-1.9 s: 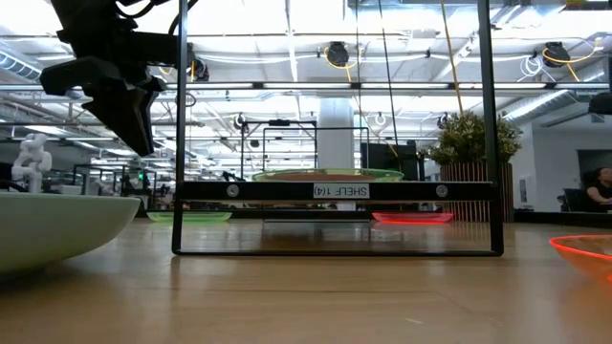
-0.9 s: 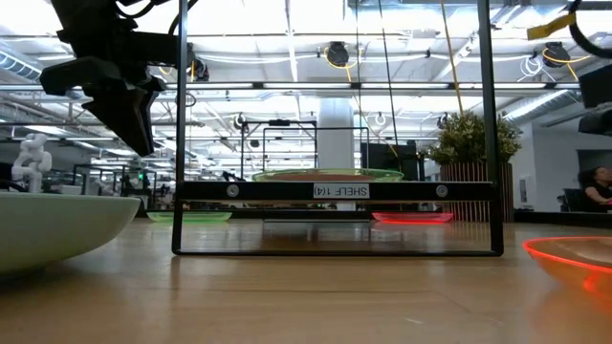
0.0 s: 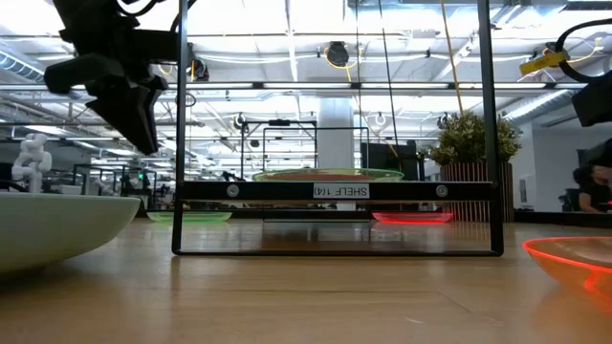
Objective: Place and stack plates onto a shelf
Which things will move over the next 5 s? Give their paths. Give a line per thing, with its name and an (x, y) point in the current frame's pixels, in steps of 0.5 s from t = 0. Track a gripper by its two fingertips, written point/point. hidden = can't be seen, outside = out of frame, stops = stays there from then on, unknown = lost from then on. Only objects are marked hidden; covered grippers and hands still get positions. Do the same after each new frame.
purple plate: hidden hidden (604, 107) (586, 45) (545, 5) hidden (365, 21) (325, 65) (312, 94) (312, 118) (315, 138)
robot's left gripper: (154, 152)/(150, 154) (158, 151)/(155, 152) (158, 151)/(155, 152) (160, 150)/(156, 152) (163, 149)/(160, 150) (166, 148)/(163, 149) (170, 146)/(166, 148) (170, 146)/(166, 148) (169, 146)/(166, 148) (181, 141)/(178, 142) (186, 141)/(183, 143)
robot's right gripper: outside outside outside outside (516, 20)/(516, 20) outside (404, 40)/(404, 40) (368, 93)/(368, 93) (354, 117)/(354, 117) (359, 126)/(359, 126) (357, 150)/(357, 150)

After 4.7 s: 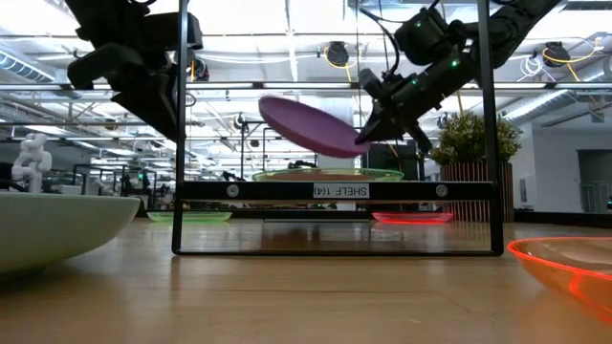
purple plate: (314, 127) (315, 145) (317, 164) (316, 172) stops
robot's left gripper: (183, 140)/(180, 142) (187, 141)/(184, 143) (190, 140)/(187, 141) (191, 139)/(188, 141) (192, 139)/(189, 140) (192, 139)/(189, 140) (188, 139)/(186, 140) (167, 130)/(163, 129) (156, 124)/(152, 123) (137, 117)/(132, 115) (116, 108)/(109, 106)
robot's right gripper: (360, 137)/(360, 137) (359, 152)/(359, 152) (362, 155)/(364, 157) (359, 143)/(364, 147) (372, 133)/(376, 137) (401, 123)/(401, 128) (416, 117)/(413, 121) (429, 124)/(425, 128) (443, 113)/(439, 116) (445, 113)/(440, 114) (446, 111)/(440, 111)

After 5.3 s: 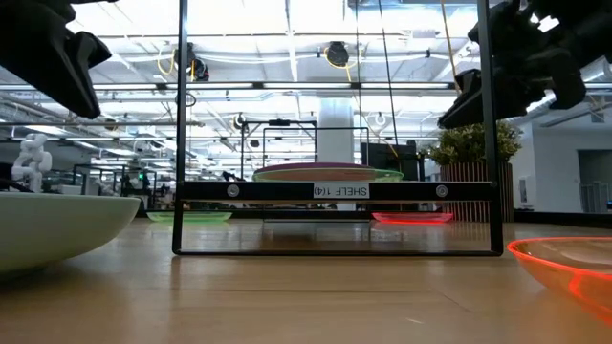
robot's left gripper: (97, 118)/(90, 116) (133, 113)/(129, 113) (143, 171)/(141, 176) (144, 183)/(142, 187) (145, 183)/(141, 194) (136, 195)/(130, 210) (143, 186)/(137, 202) (168, 187)/(162, 201) (167, 195)/(161, 208) stops
robot's right gripper: (449, 118)/(443, 117) (457, 129)/(451, 129) (464, 138)/(459, 139) (463, 138)/(459, 139) (463, 138)/(459, 139) (463, 138)/(459, 139) (463, 138)/(459, 139) (463, 138)/(459, 139) (463, 138)/(459, 139) (460, 135)/(455, 135) (456, 133)/(451, 132)

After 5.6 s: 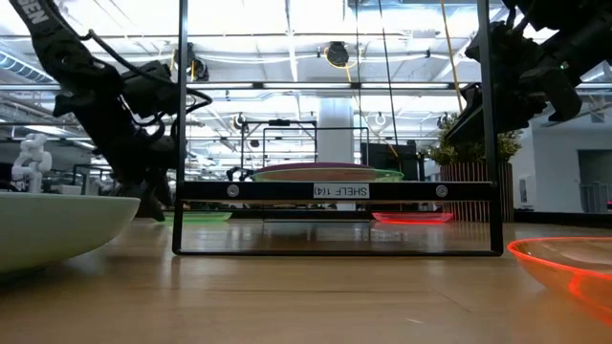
translucent green plate: (189, 217) (189, 217) (189, 217) (193, 217) (189, 214) (189, 211) (194, 198) (208, 151) (220, 87) (244, 40) (271, 38)
robot's left gripper: (170, 205)/(162, 219) (169, 208)/(162, 221) (168, 212)/(163, 221) (172, 220)/(168, 225) (170, 222)/(169, 222) (171, 215)/(171, 215) (176, 206)/(176, 206) (185, 153)/(185, 153) (193, 90)/(193, 90) (204, 40)/(204, 40) (228, 21)/(227, 22)

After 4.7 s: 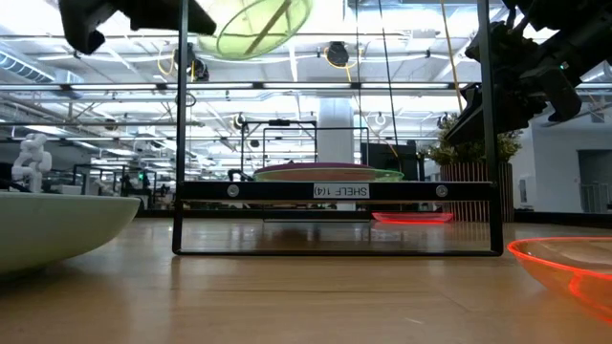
translucent green plate: (255, 23) (282, 47) (309, 72) (316, 109) (324, 145) (330, 175) stops
robot's left gripper: (214, 29)/(214, 29) (232, 22)/(232, 22) (248, 73)/(248, 73) (255, 125)/(255, 125) (263, 139)/(255, 145) (264, 129)/(256, 134) (245, 94)/(237, 96) (216, 61)/(210, 60) (196, 96)/(191, 97) (163, 90)/(158, 89) (167, 91)/(161, 90)
robot's right gripper: (453, 134)/(448, 133) (453, 134)/(448, 133) (453, 134)/(448, 133) (453, 134)/(448, 133) (453, 134)/(448, 133) (453, 134)/(449, 133) (451, 131)/(447, 130) (447, 124)/(444, 125) (452, 128)/(448, 129) (443, 142)/(440, 141) (435, 148)/(434, 147)

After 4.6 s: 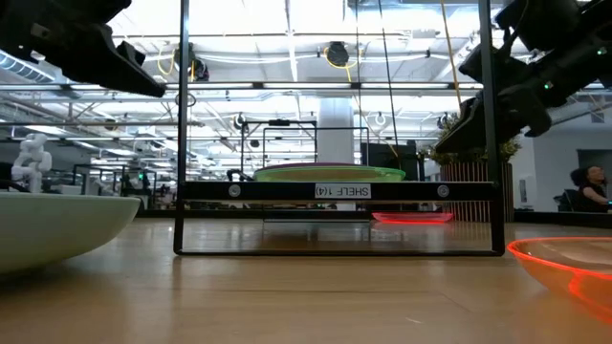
robot's left gripper: (163, 92)/(157, 91) (170, 89)/(165, 88) (178, 89)/(174, 89) (177, 89)/(173, 88) (175, 91)/(171, 89) (175, 91)/(171, 89) (175, 115)/(170, 114) (175, 123)/(170, 123) stops
robot's right gripper: (441, 142)/(438, 142) (434, 150)/(433, 148) (428, 172)/(428, 169) (419, 180)/(419, 177) (416, 186)/(415, 182) (415, 186)/(415, 182) (419, 191)/(420, 187) (420, 208)/(420, 201) (422, 213)/(421, 204) (424, 213)/(424, 208) (423, 213)/(423, 212)

